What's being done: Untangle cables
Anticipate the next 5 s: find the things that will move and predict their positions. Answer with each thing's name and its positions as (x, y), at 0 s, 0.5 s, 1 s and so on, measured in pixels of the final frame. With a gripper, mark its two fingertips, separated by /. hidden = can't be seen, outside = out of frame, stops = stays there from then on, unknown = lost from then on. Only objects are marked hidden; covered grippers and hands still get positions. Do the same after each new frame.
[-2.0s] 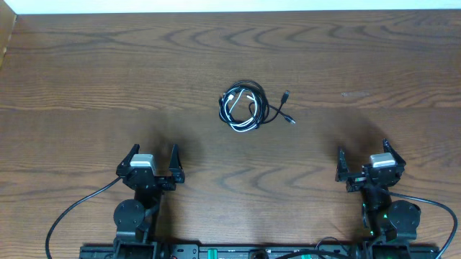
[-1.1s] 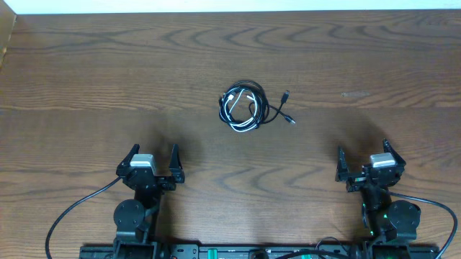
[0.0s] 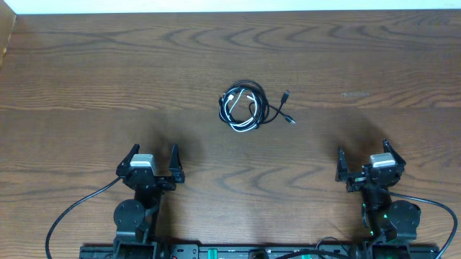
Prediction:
robot's left gripper: (140, 146)/(176, 147) (140, 146)/(176, 147) (140, 146)/(176, 147) (140, 146)/(176, 147) (140, 146)/(176, 147) (141, 147)/(177, 147) (141, 147)/(177, 148) (141, 144)/(177, 144) (137, 120)/(174, 119) (143, 99)/(180, 100) (165, 83)/(198, 83)
robot's right gripper: (340, 147)/(381, 141) (340, 147)/(381, 141) (340, 147)/(381, 141) (340, 147)/(381, 141) (340, 147)/(381, 141) (340, 147)/(381, 141) (340, 147)/(381, 141) (337, 148)/(378, 140) (334, 140)/(374, 128) (324, 108)/(360, 94) (310, 72)/(337, 61)

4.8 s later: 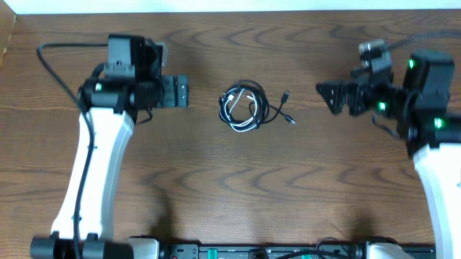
black cable: (252, 105) (252, 105) (252, 105) (252, 104) (252, 102) (248, 93) (244, 85) (245, 84) (246, 85) (248, 90) (251, 94)
white cable: (241, 109) (241, 109) (241, 109) (241, 109) (241, 106) (242, 98) (244, 91) (248, 88) (252, 88) (254, 91) (256, 94)
robot's left gripper: (154, 88)/(189, 89) (175, 84)/(205, 83) (208, 92)/(232, 93) (218, 85)/(239, 96) (226, 81)/(242, 94) (242, 89)/(243, 90) (221, 68)/(222, 69) (221, 73)/(223, 72) (236, 83)/(237, 83) (237, 86)/(238, 86) (230, 90)/(231, 90)
robot's right gripper: (316, 82)/(346, 71) (306, 72)/(330, 64) (302, 76)/(321, 72) (297, 79)/(316, 75) (296, 82)/(315, 78) (296, 82)/(315, 79) (289, 82)/(308, 78) (269, 79)/(288, 78) (264, 84)/(284, 79) (264, 98)/(273, 94) (274, 89)/(274, 89)

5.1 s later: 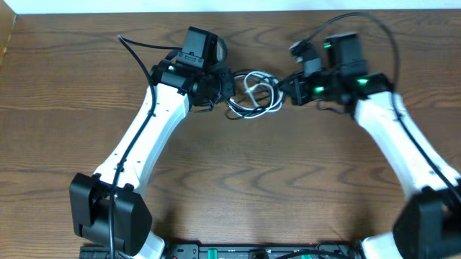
black cable: (251, 95) (228, 101) (229, 102) (239, 100) (239, 97) (237, 93) (238, 91) (246, 85) (253, 82) (249, 87) (251, 91)
white cable: (256, 94) (238, 101) (239, 102) (249, 100) (248, 98) (245, 92) (245, 89) (248, 84) (234, 73) (221, 73) (219, 78)
robot's left gripper: (228, 91)/(230, 91) (222, 92)/(223, 91) (232, 91)/(233, 91) (242, 93)/(243, 93) (241, 86)/(242, 86) (237, 78)/(238, 77) (236, 76)/(237, 75) (243, 73)/(244, 73) (218, 63)/(219, 62) (204, 57)/(205, 56) (222, 61)/(223, 60)
robot's right gripper: (282, 84)/(282, 84) (344, 89)/(344, 89) (312, 88)/(327, 88) (278, 96)/(293, 90) (272, 105)/(286, 99) (270, 96)/(285, 96) (266, 93)/(281, 95) (262, 93)/(274, 95) (309, 97)/(309, 97) (322, 102)/(334, 106) (282, 81)/(300, 72)

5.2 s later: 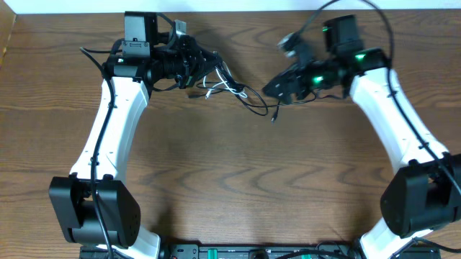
black cable: (254, 91) (258, 87) (264, 80) (270, 76) (267, 75) (256, 76) (249, 82) (247, 81) (248, 84) (256, 80) (256, 78)
white cable: (221, 81) (224, 77) (229, 71) (225, 67) (197, 60) (174, 57) (186, 61) (198, 52) (207, 52) (222, 47) (225, 43)
robot's left gripper: (220, 61)/(221, 60) (219, 61)/(220, 60) (214, 59)/(214, 58) (192, 53)/(192, 52) (170, 41)/(170, 40) (137, 36)/(137, 35) (168, 41)/(168, 40) (188, 20)/(188, 20) (195, 19)/(195, 18) (207, 6)/(206, 5) (208, 0)/outside
robot's right gripper: (262, 92)/(278, 79) (263, 88)/(264, 87) (327, 83)/(327, 83) (383, 98)/(383, 98) (404, 105)/(404, 105) (405, 103)/(405, 103) (338, 87)/(338, 87) (319, 91)/(339, 92) (310, 79)/(334, 76) (260, 84)/(277, 71) (234, 94)/(246, 80)

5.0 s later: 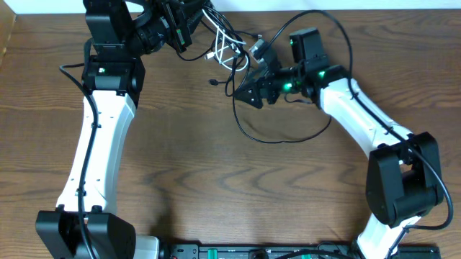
black cable: (256, 78) (257, 76) (275, 75) (288, 76) (290, 84) (292, 91) (301, 90) stops
white cable: (225, 43) (225, 42) (231, 42) (238, 38) (228, 51) (218, 64) (237, 62) (241, 62) (240, 57) (238, 56) (238, 52)
robot's left gripper: (208, 0)/outside (208, 0)/outside (207, 0)/outside outside outside (217, 22)/(218, 21) (235, 18)/(235, 18) (231, 14)/(231, 13) (225, 9)/(226, 8) stops
robot's right gripper: (233, 95)/(245, 80) (227, 97)/(232, 93) (278, 102)/(278, 102) (316, 114)/(316, 114) (346, 122)/(346, 122) (315, 110)/(333, 113) (278, 76)/(292, 72) (249, 72)/(261, 70) (256, 81)/(268, 79) (252, 80)/(262, 76) (245, 69)/(253, 67)

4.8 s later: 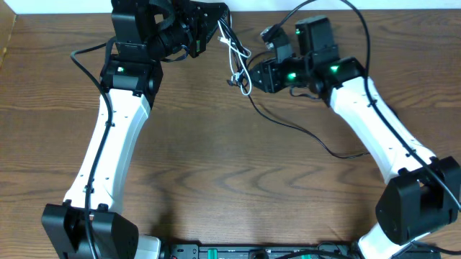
black cable: (300, 89) (304, 87) (298, 91) (293, 99) (298, 97) (298, 97) (298, 96) (298, 94) (299, 89) (305, 90) (299, 94)
white cable: (237, 56) (241, 45) (228, 53) (212, 81) (227, 70) (226, 69) (226, 68) (227, 65) (231, 60) (243, 61) (242, 82)
robot's left gripper: (225, 9)/(225, 8) (225, 9)/(225, 8) (216, 14)/(216, 12) (206, 44)/(207, 43) (217, 29)/(217, 27) (221, 25)/(221, 23) (221, 25)/(222, 24) (223, 26)/(223, 25) (231, 26)/(231, 25) (229, 24)/(229, 23) (205, 66)/(206, 65)
robot's right gripper: (246, 75)/(254, 72) (254, 63)/(255, 63) (287, 80)/(287, 80) (278, 85)/(284, 84) (246, 83)/(252, 77) (242, 90)/(242, 83) (239, 85)/(239, 81) (231, 77)/(232, 76) (229, 73)/(229, 73) (250, 77)/(250, 77) (283, 102)/(283, 102)

